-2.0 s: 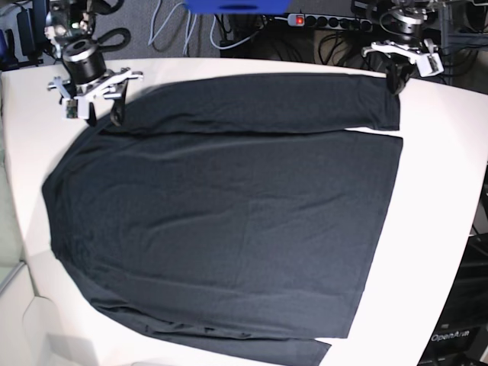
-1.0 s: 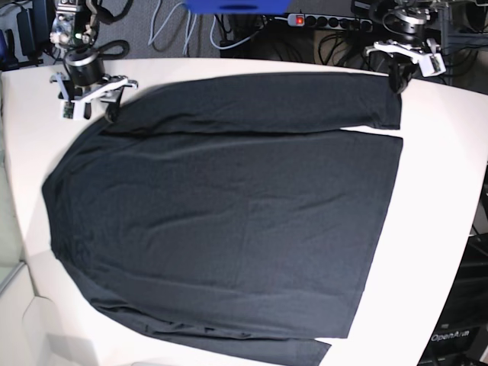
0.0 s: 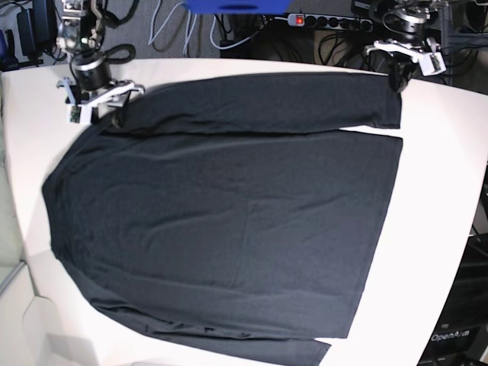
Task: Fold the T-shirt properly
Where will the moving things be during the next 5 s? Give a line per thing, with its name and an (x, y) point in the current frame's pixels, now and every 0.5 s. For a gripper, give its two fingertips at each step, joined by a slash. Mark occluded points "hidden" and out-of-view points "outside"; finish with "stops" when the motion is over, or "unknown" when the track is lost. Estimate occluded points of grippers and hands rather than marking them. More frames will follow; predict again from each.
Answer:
dark long-sleeve T-shirt: (227, 211) (227, 211) (227, 211) (227, 211) (226, 219) (226, 228) (225, 235) (226, 240) (228, 244) stops
robot's left gripper: (394, 89)/(393, 89) (394, 89)/(393, 89) (394, 89)/(393, 89) (393, 89)/(392, 89) (398, 99)/(397, 99) (401, 136)/(400, 136) (407, 161)/(406, 162) (420, 182)/(419, 182) (413, 183)/(412, 183) (412, 181)/(411, 181) (411, 175)/(410, 175)
robot's right gripper: (125, 127)/(103, 124) (107, 126)/(87, 121) (115, 130)/(95, 126) (106, 130)/(104, 130) (101, 145)/(99, 145) (96, 166)/(94, 165) (91, 195)/(89, 194) (95, 204)/(93, 203) (107, 216)/(105, 215) (105, 224)/(104, 224) (107, 229)/(105, 229)

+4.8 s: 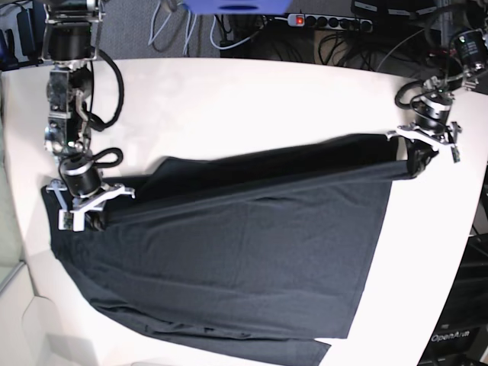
robot's left gripper: (411, 174)/(410, 174) (416, 189)/(415, 189) (445, 189)/(444, 189) (425, 197)/(424, 197) (422, 198)/(422, 199) (416, 203)/(416, 203) (415, 198)/(414, 199) (412, 197)/(411, 197) (412, 196)/(411, 197) (412, 196)/(411, 197) (408, 196)/(407, 196)
robot's right gripper: (107, 230)/(105, 230) (108, 229)/(106, 228) (117, 228)/(115, 228) (116, 228)/(114, 228) (119, 216)/(115, 216) (123, 213)/(107, 214) (119, 208)/(103, 212) (126, 205)/(101, 211) (120, 209)/(96, 212) (121, 208)/(97, 212) (121, 209)/(100, 211)

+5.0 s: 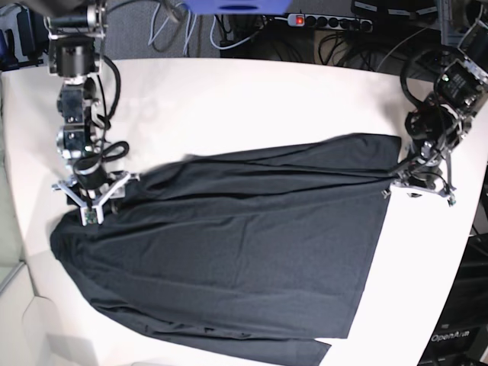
robot's left gripper: (408, 196)/(407, 196) (407, 196)/(407, 197) (403, 199)/(402, 200) (393, 201)/(392, 202) (385, 201)/(384, 202) (383, 189)/(382, 190) (383, 190)/(382, 191) (383, 190)/(382, 191) (383, 190)/(382, 191) (383, 190)/(382, 191) (375, 189)/(374, 190)
robot's right gripper: (121, 209)/(100, 211) (117, 208)/(110, 209) (96, 208)/(94, 208) (87, 216)/(86, 216) (74, 219)/(73, 219) (67, 223)/(65, 223) (86, 214)/(72, 213) (111, 210)/(88, 210) (111, 203)/(88, 203) (94, 210)/(93, 210) (81, 220)/(79, 220)

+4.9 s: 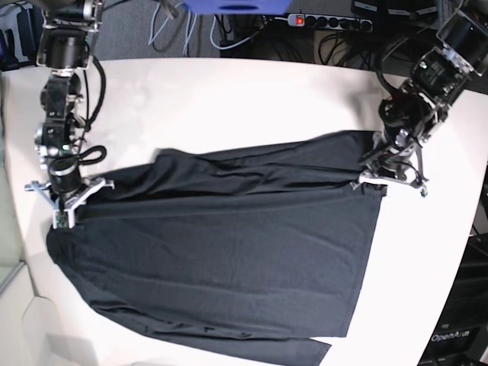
robot's left gripper: (374, 189)/(373, 189) (372, 190)/(371, 191) (380, 195)/(379, 195) (384, 210)/(384, 211) (379, 211)/(378, 212) (378, 207)/(377, 207) (370, 233)/(365, 238) (366, 201)/(352, 216) (345, 169)/(327, 183) (342, 170)/(342, 171) (359, 167)/(359, 167)
robot's right gripper: (81, 220)/(80, 220) (76, 226)/(75, 226) (73, 225)/(72, 225) (78, 217)/(76, 217) (59, 219)/(58, 218) (59, 223)/(58, 223) (62, 217)/(61, 217) (62, 213)/(61, 213) (68, 208)/(67, 208) (63, 201)/(58, 200) (58, 204)/(55, 204)

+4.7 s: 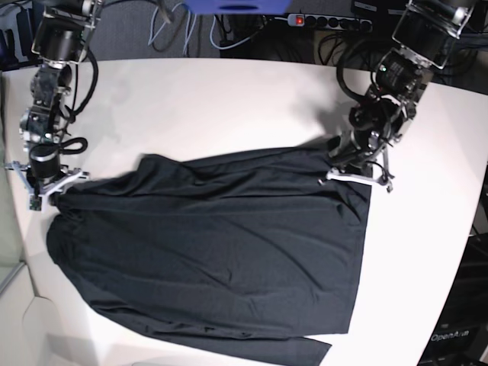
dark long-sleeve T-shirt: (220, 246) (225, 243) (227, 242) (228, 240) (231, 236) stops
robot's left gripper: (342, 170)/(342, 170) (368, 167)/(367, 167) (371, 167)/(371, 167) (365, 178)/(365, 178) (374, 167)/(374, 167) (381, 162)/(366, 168) (387, 138)/(373, 143) (399, 131)/(369, 137) (415, 125)/(387, 136) (412, 125)/(387, 136) (399, 134)/(398, 134)
robot's right gripper: (57, 205)/(52, 204) (64, 189)/(61, 189) (75, 165)/(72, 164) (76, 162)/(74, 162) stops

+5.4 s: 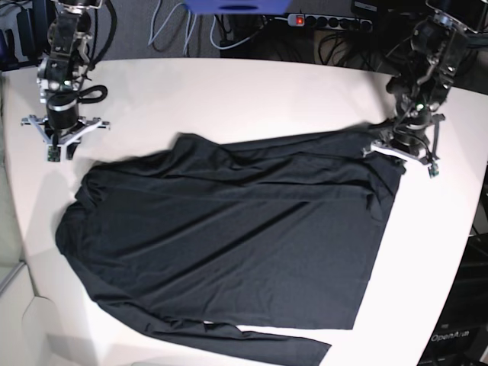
dark long-sleeve T-shirt: (233, 234) (227, 237) (227, 237) (227, 237) (227, 238) (226, 239) (224, 245) (222, 249) stops
robot's left gripper: (396, 161)/(395, 162) (380, 205)/(379, 205) (377, 208)/(376, 209) (378, 208)/(377, 209) (378, 208)/(378, 208) (394, 220)/(394, 221) (400, 245)/(399, 245) (400, 265)/(399, 266) (399, 259)/(399, 259) (390, 263)/(389, 263) (379, 267)/(378, 268)
robot's right gripper: (74, 160)/(71, 159) (79, 156)/(76, 156) (90, 157)/(79, 155) (98, 180)/(88, 180) (108, 185)/(100, 185) (108, 184)/(101, 184) (110, 183)/(103, 184) (110, 183)/(103, 183) (109, 183)/(102, 183) (105, 174)/(98, 175) (111, 175)/(103, 176)

